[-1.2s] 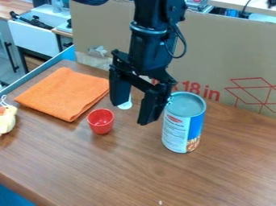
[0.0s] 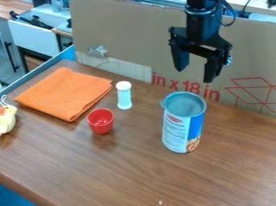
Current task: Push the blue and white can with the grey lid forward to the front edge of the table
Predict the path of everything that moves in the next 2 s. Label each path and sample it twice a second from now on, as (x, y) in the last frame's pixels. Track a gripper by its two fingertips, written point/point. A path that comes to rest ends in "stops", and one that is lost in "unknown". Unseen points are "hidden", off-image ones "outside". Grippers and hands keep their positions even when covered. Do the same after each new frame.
blue and white can with grey lid: (183, 122) (178, 127) (173, 132) (144, 168) (136, 181)
black robot gripper: (180, 70)/(207, 82) (173, 92)/(202, 103) (166, 115)/(197, 124) (136, 140)/(171, 153) (129, 142)/(165, 155)

